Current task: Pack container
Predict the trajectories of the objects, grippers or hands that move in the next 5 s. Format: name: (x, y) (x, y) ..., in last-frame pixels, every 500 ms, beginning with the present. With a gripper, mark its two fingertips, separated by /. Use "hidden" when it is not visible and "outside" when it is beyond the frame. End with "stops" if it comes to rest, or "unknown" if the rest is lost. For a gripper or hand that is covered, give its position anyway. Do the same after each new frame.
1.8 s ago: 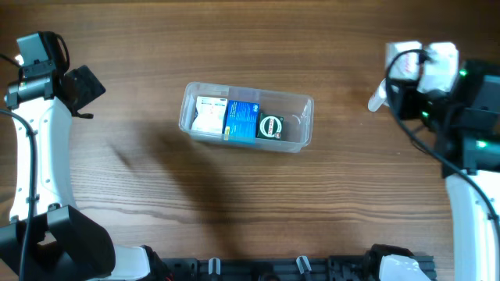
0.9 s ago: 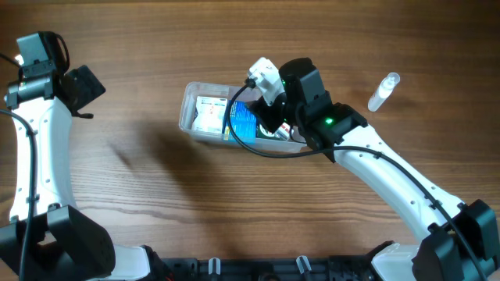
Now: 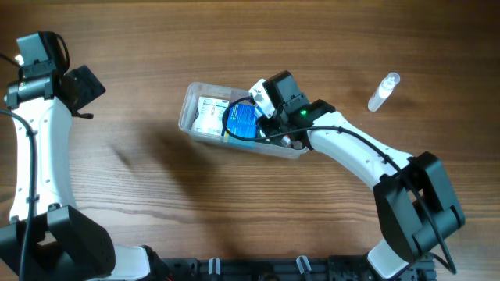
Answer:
white Panadol box: (280, 126) (281, 124) (281, 126) (280, 126) (280, 127) (277, 126) (262, 120) (241, 133) (241, 133) (244, 130) (246, 131)
robot's right gripper: (263, 124)/(277, 111) (259, 97)/(265, 91) (267, 129)/(283, 114) (264, 129)/(279, 117) (265, 133)/(280, 119) (272, 123)/(281, 115) (257, 118)/(263, 112) (233, 135)/(237, 128) (232, 137)/(236, 131) (234, 137)/(247, 118) (237, 124)/(250, 104)

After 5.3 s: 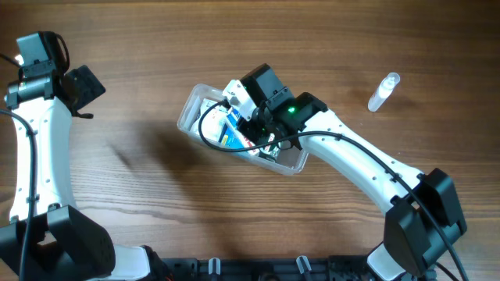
white Panadol box: (247, 133) (247, 133) (247, 133) (247, 133) (247, 133) (250, 133) (253, 131) (254, 131) (254, 131) (254, 131) (253, 122)
robot's right gripper: (241, 126)/(247, 118) (238, 133)/(239, 133) (234, 137)/(234, 136) (233, 137)/(233, 137) (233, 138)/(233, 138) (239, 130)/(239, 130) (247, 131)/(248, 131) (288, 135)/(295, 132) (288, 174)/(288, 174) (284, 177)/(284, 177) (287, 163)/(287, 163)

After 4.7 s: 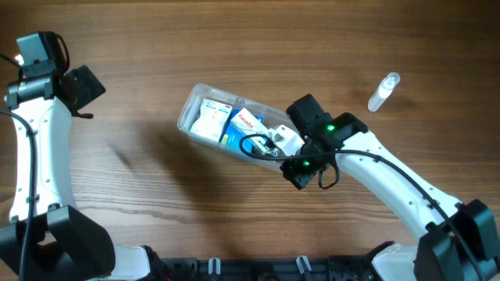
clear plastic container: (244, 129) (246, 117) (246, 112) stops
white Panadol box: (254, 131) (253, 117) (253, 111) stops
small clear spray bottle: (384, 92) (384, 92) (384, 92) hidden hidden (384, 92) (384, 92) (384, 92) (384, 93) (375, 94) (333, 89)
robot's right gripper: (286, 176)/(287, 176) (290, 152)/(290, 152) (289, 138)/(289, 138) (303, 123)/(319, 115) (383, 73)/(416, 80) (378, 76)/(406, 87) (373, 87)/(396, 95) (375, 86)/(394, 90) (377, 86)/(392, 89) (383, 85)/(394, 87) (338, 76)/(350, 76)

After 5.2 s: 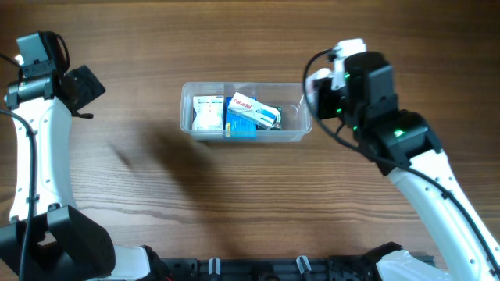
small clear spray bottle: (320, 87) (294, 103) (293, 110) stops
robot's right gripper: (317, 82)/(329, 81) (292, 101)/(302, 99) (288, 106)/(298, 105) (287, 105)/(298, 104) (283, 104)/(302, 102) (296, 69)/(327, 64) (406, 183)/(461, 172) (437, 258)/(486, 239) outside/(461, 230) (400, 231)/(432, 194) (334, 153)/(367, 141)

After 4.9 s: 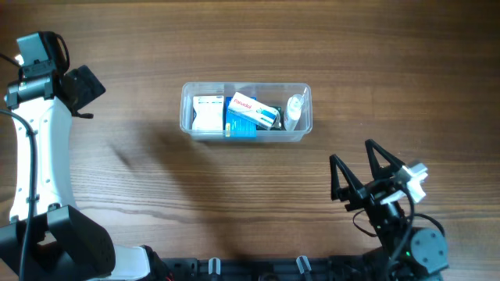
robot's left gripper: (52, 112)/(89, 88) (52, 112)/(89, 88) (52, 111)/(89, 88) (52, 111)/(89, 88) (52, 111)/(89, 88) (35, 109)/(75, 81) (71, 200)/(109, 171) (95, 159)/(133, 142) (114, 161)/(150, 149) (125, 155)/(164, 150) (124, 152)/(167, 153)
robot's right gripper: (334, 155)/(366, 141) (340, 150)/(379, 138) (331, 154)/(371, 140) (335, 153)/(376, 140) stops

